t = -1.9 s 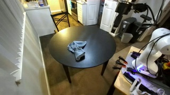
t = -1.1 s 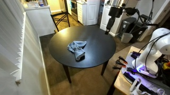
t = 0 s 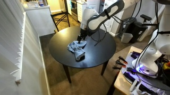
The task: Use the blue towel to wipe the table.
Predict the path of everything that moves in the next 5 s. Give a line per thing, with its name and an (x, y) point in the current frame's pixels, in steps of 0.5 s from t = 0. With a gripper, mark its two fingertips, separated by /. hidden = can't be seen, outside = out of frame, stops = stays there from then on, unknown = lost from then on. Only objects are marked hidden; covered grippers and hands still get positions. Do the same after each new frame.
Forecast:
blue towel: (77, 49) (77, 49) (77, 49) (77, 49) (77, 49) (77, 49) (78, 48) (81, 45) (84, 41) (88, 38) (92, 38)
gripper: (84, 40)/(79, 43) (83, 39)/(79, 42) (84, 40)/(78, 43) (82, 45)/(76, 47) (81, 47)/(75, 48) (78, 48)/(76, 48) (78, 47)/(78, 47) (81, 43)/(81, 43) (83, 40)/(83, 40) (88, 37)/(88, 37) (93, 38)/(93, 37)

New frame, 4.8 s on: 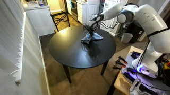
blue towel: (91, 37) (95, 38) (94, 38) (93, 39) (91, 42) (88, 46) (84, 49) (80, 48) (75, 46) (81, 39) (88, 35)
gripper: (91, 37)/(91, 37) (95, 38)/(94, 38) (95, 38)/(94, 38) (93, 39)/(93, 39) (91, 42)/(90, 41) (88, 47)/(87, 46) (83, 52)/(82, 51) (78, 51)/(77, 51) (75, 46)/(74, 46) (81, 39)/(80, 38) (88, 35)/(88, 34)

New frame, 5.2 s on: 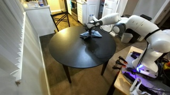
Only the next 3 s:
blue towel: (91, 34) (91, 36) (91, 38) (92, 42) (95, 46) (96, 47) (96, 47)
gripper: (90, 35)/(90, 34) (91, 36)/(91, 36) (91, 39)/(90, 39) (93, 43)/(92, 43) (97, 47)/(96, 47) (100, 47)/(95, 47) (99, 47)/(94, 45)

